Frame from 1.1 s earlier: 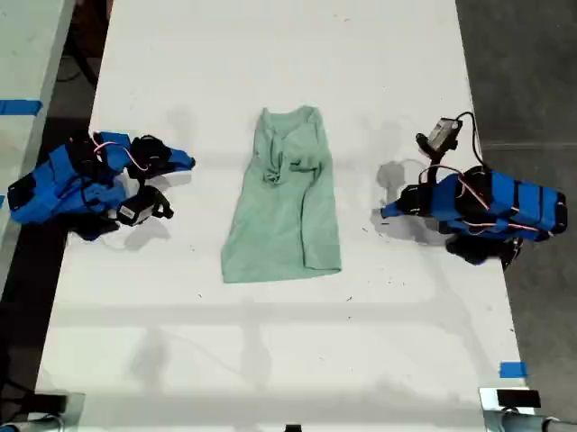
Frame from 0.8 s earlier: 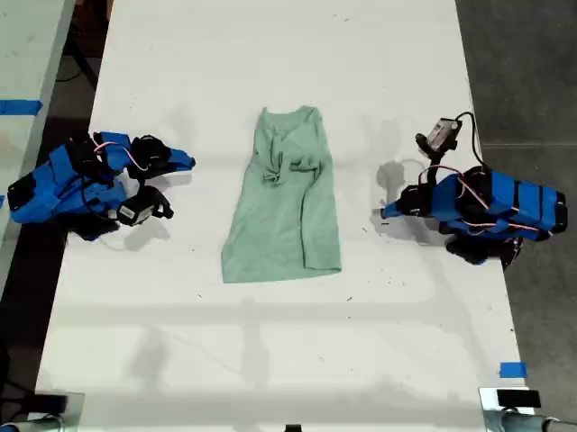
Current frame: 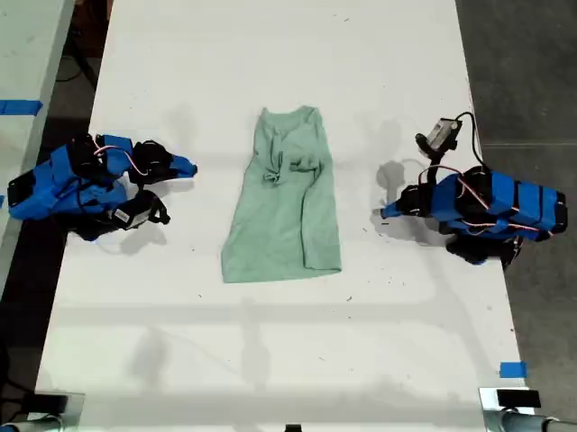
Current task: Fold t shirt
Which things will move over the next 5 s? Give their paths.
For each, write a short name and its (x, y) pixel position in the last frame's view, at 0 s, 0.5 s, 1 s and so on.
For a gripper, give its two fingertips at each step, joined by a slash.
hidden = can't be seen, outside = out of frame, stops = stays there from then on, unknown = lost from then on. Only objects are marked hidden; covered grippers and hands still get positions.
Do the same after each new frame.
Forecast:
robot's left gripper: (192, 176)/(192, 176) (193, 182)/(193, 182) (193, 188)/(193, 188) (218, 219)/(234, 216) (218, 251)/(236, 252) (230, 253)/(231, 253) (234, 248)/(234, 248) (272, 224)/(272, 224) (280, 229)/(297, 231) (284, 224)/(298, 226) (209, 199)/(209, 199)

